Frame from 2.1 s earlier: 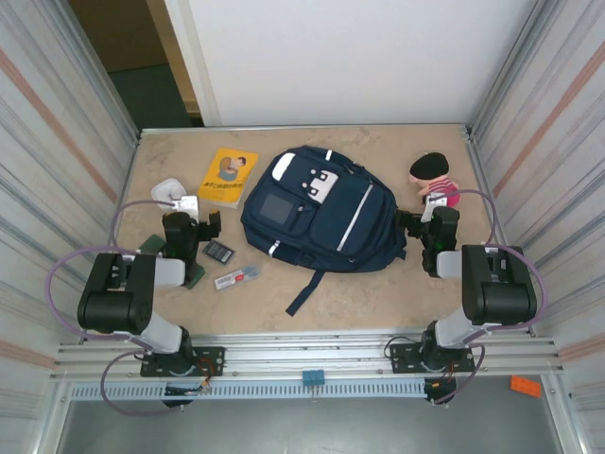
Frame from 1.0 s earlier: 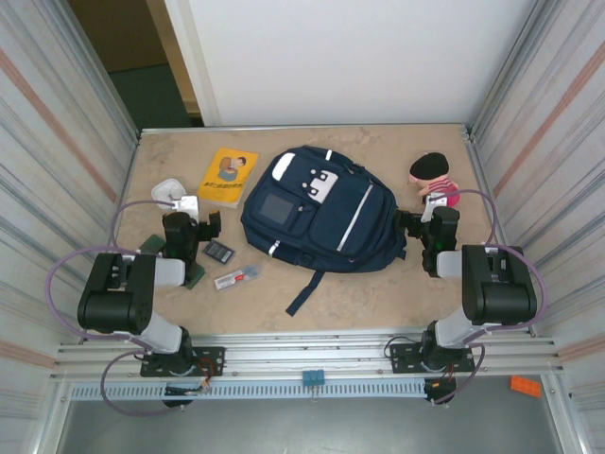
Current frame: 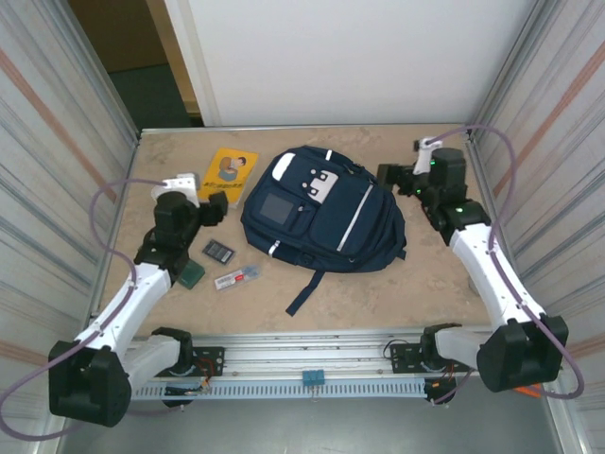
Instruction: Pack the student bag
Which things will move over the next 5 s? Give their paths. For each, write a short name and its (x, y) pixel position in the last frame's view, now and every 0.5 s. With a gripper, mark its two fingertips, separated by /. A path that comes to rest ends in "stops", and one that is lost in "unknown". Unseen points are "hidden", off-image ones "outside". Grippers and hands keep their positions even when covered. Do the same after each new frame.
navy blue backpack: (322, 211) (322, 213) (320, 220) (325, 227) (324, 227) (325, 225) (325, 225) (325, 224) (317, 222) (302, 220) (301, 221)
robot's left gripper: (191, 193)/(217, 191) (255, 227)/(272, 227) (263, 214)/(278, 212) (270, 214)/(285, 213) (283, 224)/(296, 223) (282, 208)/(302, 214) (323, 231)/(333, 253) (338, 229)/(347, 258) (332, 242)/(332, 243) (300, 213)/(300, 214) (296, 207)/(296, 208)
robot's right gripper: (385, 166)/(417, 166) (361, 214)/(380, 219) (323, 257)/(343, 259) (360, 222)/(379, 231) (341, 257)/(358, 263) (353, 240)/(372, 247) (376, 243)/(391, 253) (376, 243)/(392, 252) (378, 243)/(394, 252) (377, 234)/(391, 237) (368, 235)/(380, 231)

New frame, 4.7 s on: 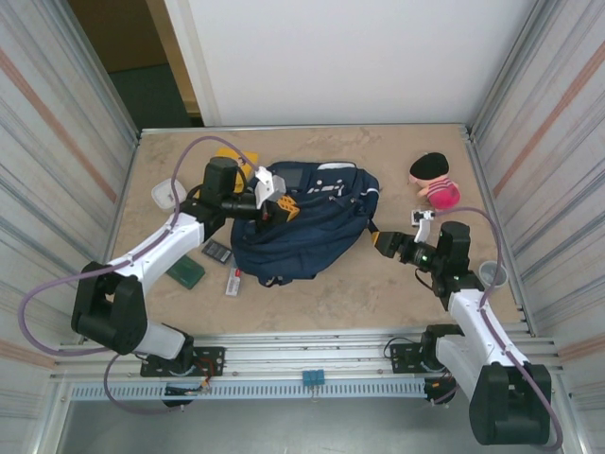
navy blue backpack: (302, 220) (300, 222) (300, 222) (297, 220) (296, 220) (296, 223) (296, 226) (293, 224) (290, 222) (287, 220) (286, 216)
robot's left gripper: (298, 207)/(298, 208) (293, 206)/(293, 207) (292, 206)/(292, 207) (291, 201)/(292, 202) (290, 200)/(290, 201) (288, 202)/(288, 203) (288, 202)/(288, 203) (284, 195)/(285, 197) (284, 192)/(284, 194) (281, 187)/(282, 188) (277, 179)/(278, 180)
robot's right gripper: (373, 235)/(386, 236) (367, 234)/(380, 229) (361, 228)/(368, 224) (362, 227)/(362, 227) (357, 231)/(368, 224) (353, 223)/(364, 218) (354, 221)/(356, 220) (352, 223)/(353, 223) (343, 228)/(345, 226) (344, 232)/(344, 232) (340, 235)/(340, 235)

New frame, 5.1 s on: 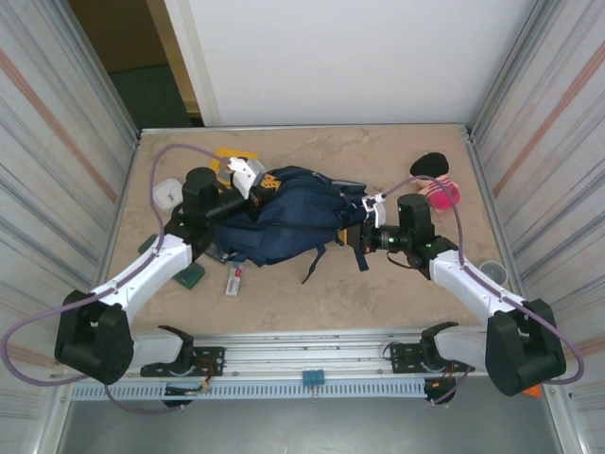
navy blue backpack: (285, 216) (288, 215) (289, 215) (289, 215) (288, 215) (288, 216) (292, 217) (296, 219) (297, 217) (298, 211) (301, 210)
yellow book: (228, 177) (226, 176) (225, 176) (225, 176) (225, 176) (225, 176) (225, 176) (225, 176) (220, 176) stops
robot's left gripper: (277, 179)/(278, 180) (277, 183)/(278, 183) (276, 186)/(277, 186) (277, 189)/(277, 190) (277, 191)/(278, 192) (274, 186)/(275, 187) (275, 184)/(275, 185) (281, 186)/(282, 186) (292, 198)/(293, 198) (311, 188)/(312, 189) (321, 191)/(323, 192)
robot's right gripper: (340, 234)/(340, 233) (332, 236)/(337, 234) (345, 223)/(355, 223) (338, 228)/(347, 227) (334, 230)/(342, 225) (333, 229)/(340, 223) (337, 225)/(337, 225) (332, 237)/(332, 236) (350, 232)/(350, 232) (339, 240)/(339, 240) (319, 256)/(319, 256)

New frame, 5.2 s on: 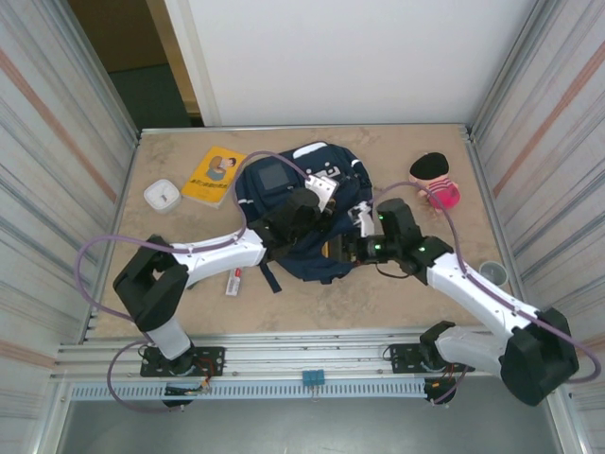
navy blue backpack: (302, 210) (304, 213) (305, 219) (303, 219) (302, 219) (303, 220) (305, 222) (308, 224) (311, 227) (318, 232) (329, 236)
robot's left gripper: (326, 195)/(327, 195) (326, 199)/(327, 200) (308, 196)/(321, 205) (296, 254)/(312, 259) (299, 257)/(313, 259) (304, 257)/(305, 257) (302, 260)/(302, 260) (292, 255)/(293, 255) (295, 261)/(295, 261) (281, 268)/(281, 268) (272, 249)/(272, 249)
robot's right gripper: (324, 250)/(334, 251) (337, 226)/(348, 237) (332, 227)/(333, 228) (323, 221)/(323, 221) (318, 222)/(318, 222) (319, 227)/(319, 227) (327, 227)/(328, 227) (327, 224)/(328, 224) (321, 233)/(321, 233) (332, 234)/(332, 234) (339, 211)/(339, 211)

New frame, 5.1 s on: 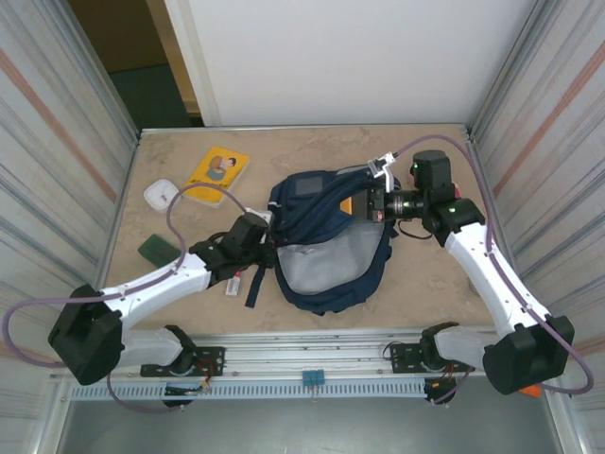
navy blue backpack: (332, 237) (335, 242) (332, 228) (326, 217) (320, 207) (317, 201) (318, 201) (318, 201) (318, 201) (322, 199) (335, 196)
robot's left gripper: (269, 243)/(270, 243) (266, 221)/(267, 221) (278, 227)/(278, 227) (260, 227)/(275, 227) (255, 240)/(271, 238) (248, 224)/(263, 219) (257, 228)/(272, 223) (256, 224)/(271, 220) (251, 220)/(265, 215) (243, 221)/(258, 215) (233, 210)/(249, 203)
robot's right gripper: (342, 205)/(342, 205) (349, 200)/(349, 200) (339, 221)/(348, 226) (347, 206)/(349, 207) (340, 200)/(342, 201) (345, 222)/(360, 229) (364, 236)/(390, 240) (332, 219)/(356, 216) (283, 221)/(303, 217) (303, 213)/(322, 215) (326, 201)/(344, 205)

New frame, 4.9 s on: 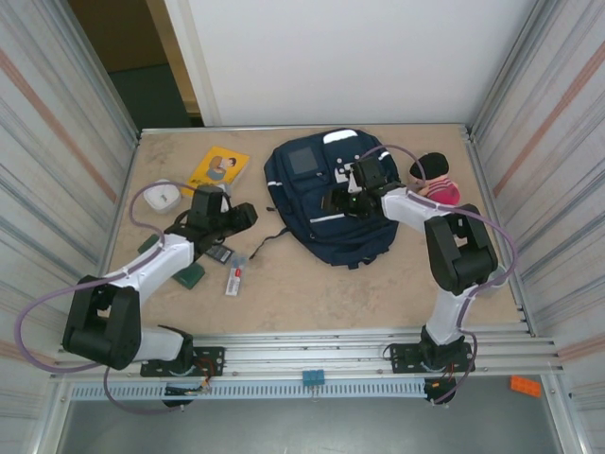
yellow book: (216, 176) (216, 176) (216, 176) (216, 177) (229, 199) (243, 220) (243, 220) (243, 220) (243, 219) (245, 216) (239, 204)
robot's left gripper: (236, 216)/(251, 210) (221, 186)/(241, 179) (221, 181)/(240, 175) (213, 174)/(230, 168) (229, 203)/(246, 198) (238, 227)/(256, 220) (214, 224)/(229, 216) (213, 225)/(227, 217) (219, 225)/(231, 217) (228, 219)/(239, 211) (238, 224)/(241, 222)
robot's right gripper: (326, 203)/(344, 207) (317, 182)/(335, 182) (306, 198)/(323, 198) (296, 213)/(313, 213) (301, 208)/(318, 209) (288, 222)/(306, 222) (263, 221)/(280, 219) (259, 227)/(270, 225) (263, 225)/(267, 224) (266, 223)/(269, 223) (265, 227)/(272, 227)

